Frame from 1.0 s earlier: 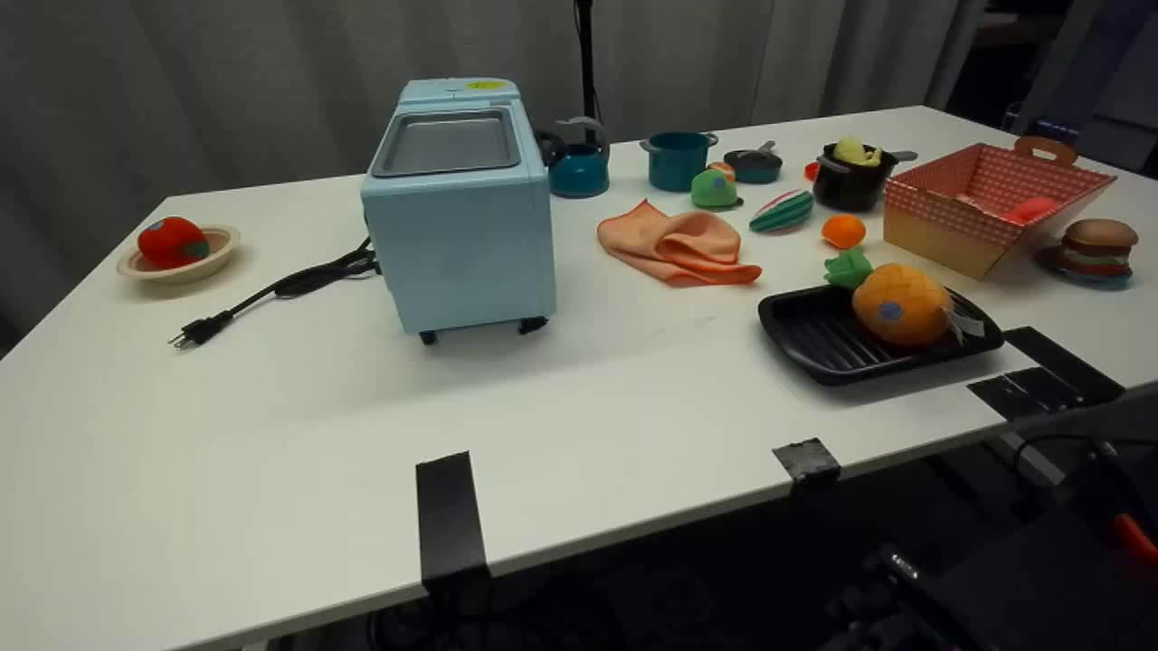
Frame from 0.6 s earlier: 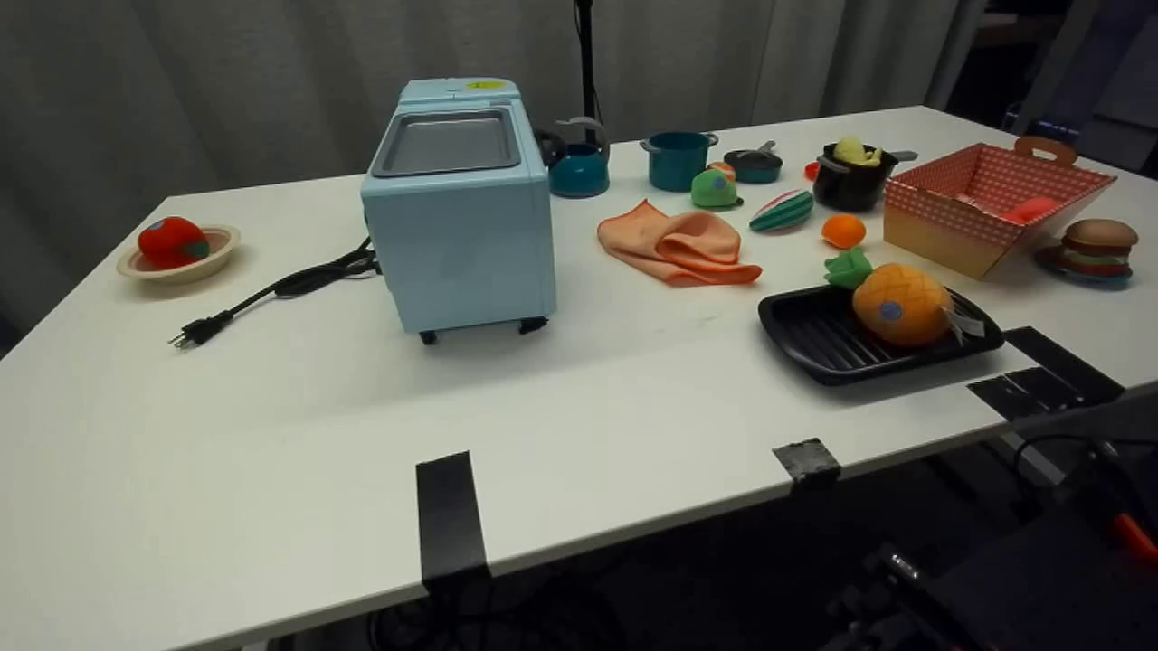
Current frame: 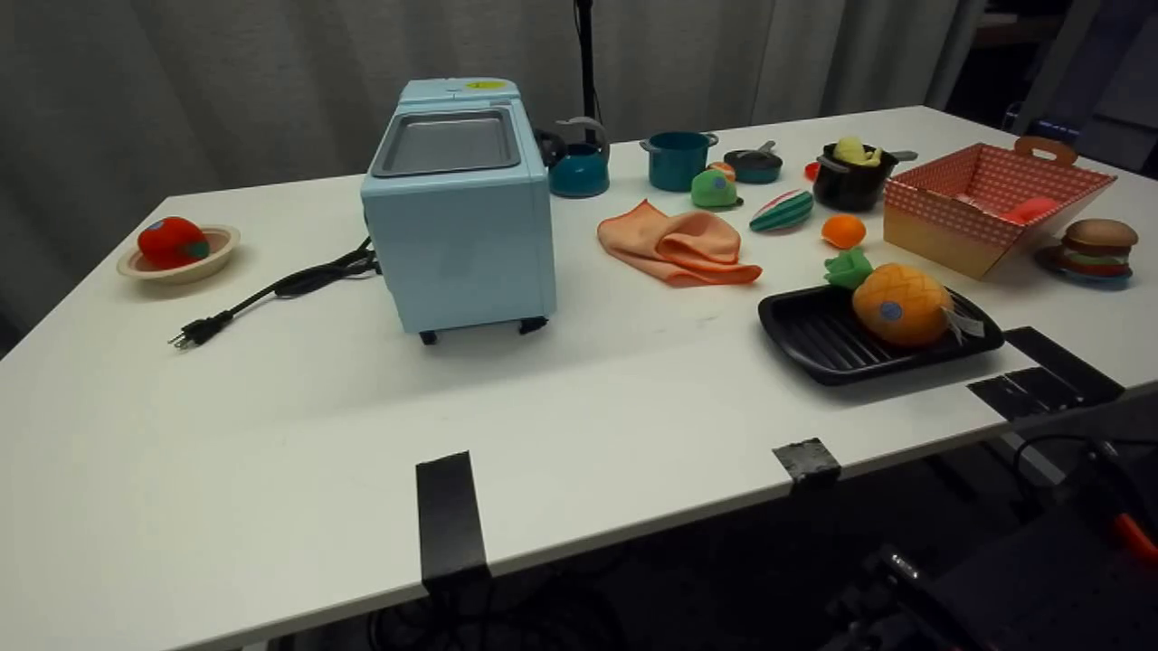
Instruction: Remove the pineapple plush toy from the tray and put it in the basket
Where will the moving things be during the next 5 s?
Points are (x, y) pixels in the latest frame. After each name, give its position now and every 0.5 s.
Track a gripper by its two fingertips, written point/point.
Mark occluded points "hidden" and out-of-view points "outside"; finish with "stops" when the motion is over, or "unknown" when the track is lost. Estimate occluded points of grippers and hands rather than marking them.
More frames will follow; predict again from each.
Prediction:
pineapple plush toy: (894, 300) (894, 300) (894, 300) (894, 300) (894, 300) (895, 302) (896, 306) (894, 307) (894, 307) (888, 307) (873, 287)
robot gripper: outside outside (968, 134)/(1060, 134) (901, 180)/(988, 172) (834, 226)/(916, 210) (887, 258)/(965, 238) (891, 273)/(966, 255) (881, 268)/(954, 253) (892, 288)/(965, 273) (888, 323)/(955, 305) (865, 311)/(918, 293)

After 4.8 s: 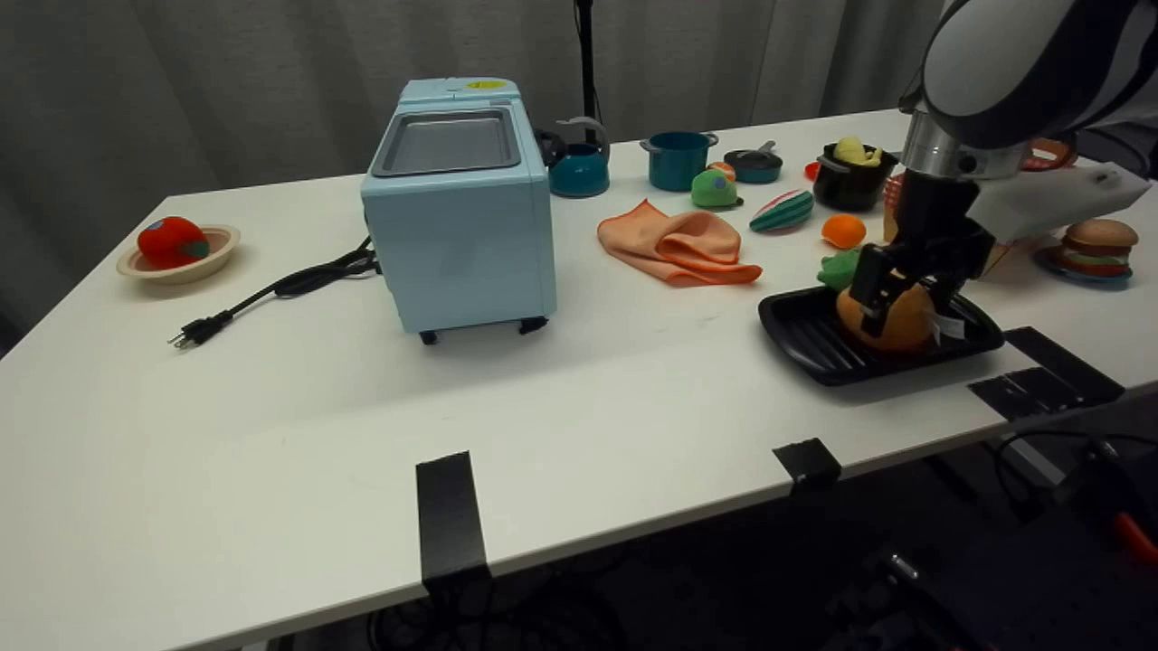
pineapple plush toy: (881, 307) (860, 257) (839, 207) (838, 92) (878, 67) (957, 70) (1017, 92) (971, 157) (943, 195) stops
robot gripper: (870, 333)/(930, 313) (858, 278)/(899, 263) (845, 223)/(869, 213) (843, 106)/(863, 100) (879, 80)/(899, 74) (959, 83)/(979, 78) (1015, 107)/(1035, 101) (1001, 120)/(1060, 115) (991, 121)/(1072, 115) (989, 102)/(1069, 96) (990, 92)/(1071, 85)

